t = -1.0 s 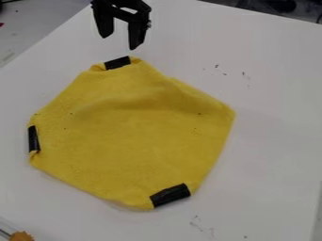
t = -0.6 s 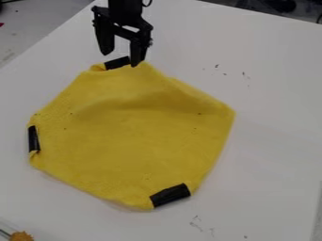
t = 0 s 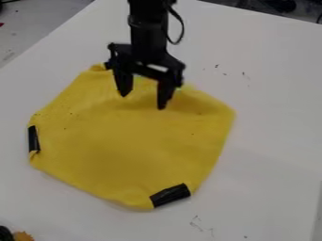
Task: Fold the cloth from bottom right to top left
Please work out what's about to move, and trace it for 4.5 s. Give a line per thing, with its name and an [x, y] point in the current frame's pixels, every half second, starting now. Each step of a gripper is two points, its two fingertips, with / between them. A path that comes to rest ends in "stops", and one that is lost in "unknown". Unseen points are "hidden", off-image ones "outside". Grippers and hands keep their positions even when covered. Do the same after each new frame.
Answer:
yellow cloth with black tape: [130, 132] [130, 132] [130, 132] [130, 132] [130, 132] [130, 133] [127, 130] [121, 123] [117, 117] [116, 117]
black robot gripper: [124, 96]/[161, 109] [145, 146]/[185, 159] [152, 164]/[193, 177] [160, 181]/[201, 194] [160, 192]/[200, 203] [168, 190]/[186, 196] [164, 176]/[171, 177] [144, 133]/[150, 134] [125, 113]/[130, 114] [126, 111]/[131, 113]

